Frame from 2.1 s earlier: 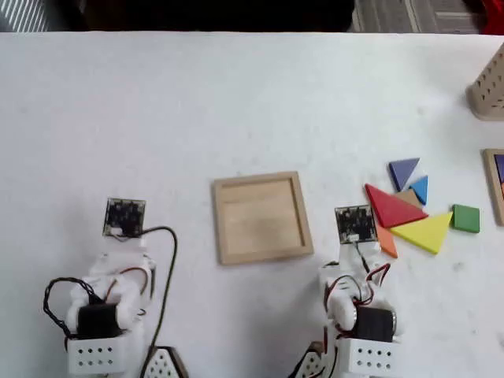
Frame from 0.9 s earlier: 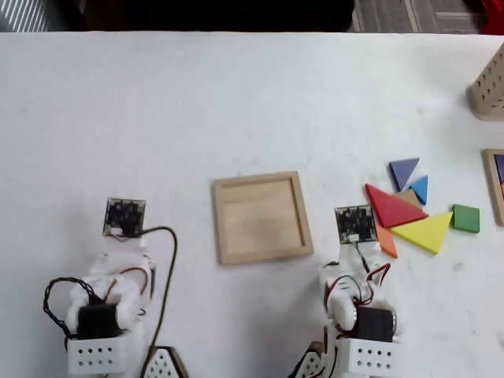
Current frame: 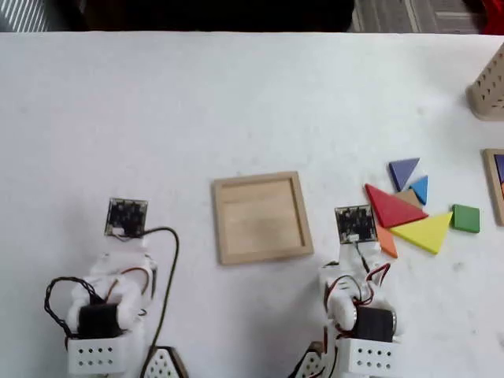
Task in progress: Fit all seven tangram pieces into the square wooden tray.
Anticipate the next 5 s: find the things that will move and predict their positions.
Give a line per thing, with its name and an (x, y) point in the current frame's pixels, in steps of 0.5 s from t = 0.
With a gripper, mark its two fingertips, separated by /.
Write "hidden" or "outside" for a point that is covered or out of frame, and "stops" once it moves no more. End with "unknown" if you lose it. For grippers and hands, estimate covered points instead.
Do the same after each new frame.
large red triangle: (392, 208) (392, 208) (392, 208) (392, 208) (392, 208) (392, 208) (392, 208) (393, 202) (397, 207) (399, 215) (397, 218)
large yellow triangle: (427, 232) (427, 232) (427, 232) (427, 232) (427, 232) (427, 232) hidden (427, 232) (427, 238) (428, 245) (430, 249)
orange parallelogram: (378, 235) (378, 235) (378, 235) (378, 235) (378, 235) (378, 235) (378, 235) (378, 235) (378, 235) (375, 237) (368, 240)
left gripper: (137, 252)/(148, 254) (140, 239)/(150, 243) (147, 219)/(158, 218) (158, 215)/(171, 216) (160, 219)/(186, 221) (160, 219)/(202, 221) stops
right gripper: (346, 264)/(337, 265) (346, 264)/(337, 265) (352, 261)/(343, 263) (364, 255)/(354, 258) (378, 244)/(367, 246) (387, 227)/(375, 229) (391, 210)/(376, 214) (398, 201)/(378, 210) (405, 201)/(385, 219) (409, 205)/(389, 231) (407, 210)/(391, 234)

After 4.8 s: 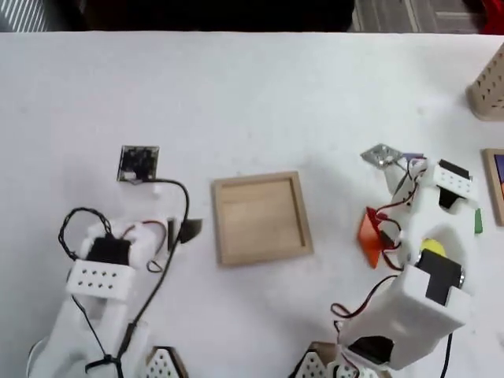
large red triangle: (398, 219) (394, 217) hidden hidden hidden hidden (239, 220) (239, 220) (239, 220) (240, 218) (272, 220)
left gripper: (160, 219)/(202, 221) (160, 219)/(202, 221) (152, 216)/(195, 216) (145, 214)/(188, 210) (137, 211)/(181, 205) (132, 211)/(177, 204) (132, 211)/(177, 204) (132, 211)/(177, 204) (122, 211)/(166, 201) stops
right gripper: (409, 210)/(389, 239) (405, 209)/(394, 228) (384, 206)/(373, 224) (362, 203)/(352, 221) (341, 201)/(332, 218) (266, 209)/(259, 226) (262, 214)/(253, 234) (282, 212)/(268, 227) (253, 220)/(240, 233) (246, 213)/(236, 223) (278, 209)/(267, 219)

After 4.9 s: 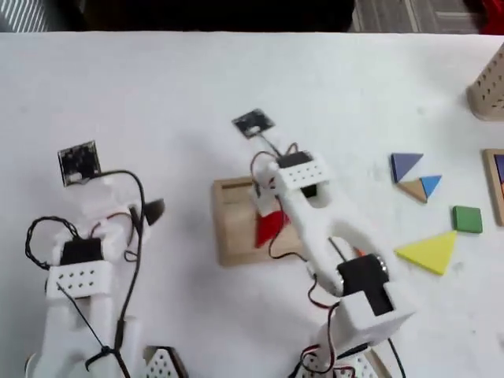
large red triangle: (272, 220) (272, 220) (272, 220) (276, 220) (276, 220) (275, 216) (275, 215) (275, 215) (275, 215) (273, 212) (271, 206)
left gripper: (120, 211)/(164, 201) (120, 211)/(164, 201) (120, 211)/(164, 201) (120, 211)/(164, 201) (120, 211)/(164, 201) (120, 211)/(164, 201) (145, 213)/(189, 211) (202, 228)/(233, 233) (264, 248)/(276, 256) (253, 237)/(263, 245) (234, 218)/(243, 224)
right gripper: (276, 206)/(265, 215) (283, 224)/(272, 235) (269, 241)/(259, 252) (276, 246)/(266, 257) (278, 246)/(268, 257) (273, 244)/(263, 255) (297, 243)/(286, 253) (340, 246)/(327, 253) (377, 250)/(363, 253) stops

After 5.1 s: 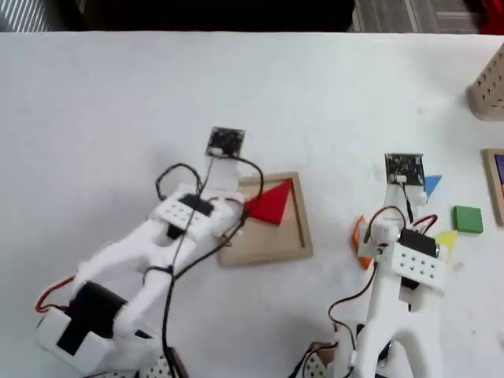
large red triangle: (271, 204) (271, 204) (270, 203) (266, 200) (261, 197) (258, 195) stops
large yellow triangle: (431, 251) (431, 251) (431, 251) (431, 251) (431, 251) (431, 251) (431, 251) (431, 251) (431, 251) (435, 246) (440, 240)
left gripper: (229, 213)/(238, 218) (243, 219)/(252, 225) (265, 231)/(276, 235) (263, 226)/(274, 231) (261, 222)/(272, 226) (257, 216)/(269, 221) (255, 213)/(267, 218) (252, 217)/(275, 223) (247, 223)/(296, 235) (251, 226)/(298, 241) (255, 228)/(301, 247)
right gripper: (377, 250)/(363, 253) (377, 250)/(363, 253) (377, 250)/(363, 253) (377, 250)/(363, 253) (377, 250)/(363, 253) (377, 250)/(363, 253) (377, 250)/(363, 253) (393, 253)/(379, 255) (432, 262)/(417, 259) (439, 251)/(421, 245) (446, 240)/(425, 230)

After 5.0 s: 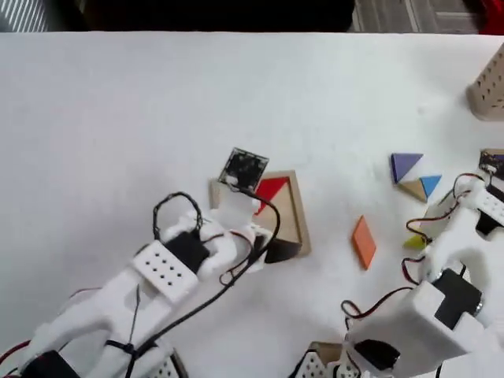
large yellow triangle: (440, 240) (454, 220) (467, 206) (477, 200) (474, 209) hidden hidden hidden (293, 202) hidden (313, 198)
left gripper: (255, 228)/(301, 247) (255, 228)/(301, 246) (255, 228)/(302, 246) (255, 228)/(302, 246) (255, 228)/(302, 246) (238, 216)/(285, 225) (223, 206)/(270, 211) (211, 198)/(258, 201) (201, 192)/(248, 192) (209, 195)/(256, 196) (248, 207)/(297, 215)
right gripper: (446, 240)/(425, 230) (466, 224)/(439, 212) (481, 213)/(451, 205) (488, 211)/(460, 207) (481, 218)/(453, 213) (465, 214)/(438, 210) (413, 213)/(387, 213) (354, 213)/(327, 218) (303, 214)/(278, 222) (310, 213)/(280, 220) (358, 210)/(330, 213)

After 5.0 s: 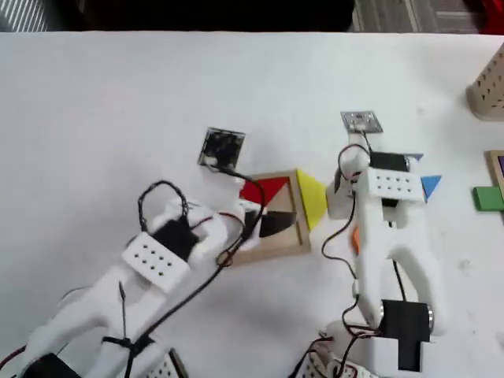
large red triangle: (256, 193) (256, 193) (253, 192) (245, 195) (240, 199) (237, 202) stops
large yellow triangle: (313, 198) (313, 198) (310, 195) (307, 189) (309, 183) (310, 179) (309, 178) (306, 171) (310, 164) (306, 174) (264, 214)
square wooden tray: (261, 217) (261, 217) (258, 217) (249, 221) (248, 225) stops
left gripper: (248, 207)/(297, 215) (231, 205)/(279, 207) (218, 199)/(265, 199) (218, 199)/(265, 199) (218, 199)/(265, 199) (218, 199)/(265, 199) (218, 199)/(265, 199) (218, 199)/(265, 199) (218, 199)/(265, 199) (193, 182)/(240, 178) (105, 185)/(145, 168)
right gripper: (358, 210)/(330, 213) (341, 197)/(312, 200) (331, 190)/(299, 195) (316, 196)/(290, 202) (331, 197)/(304, 202) (341, 193)/(313, 196) (334, 181)/(305, 183) (320, 175)/(291, 181) (319, 172)/(293, 178) (314, 178)/(289, 184) (268, 212)/(245, 224)

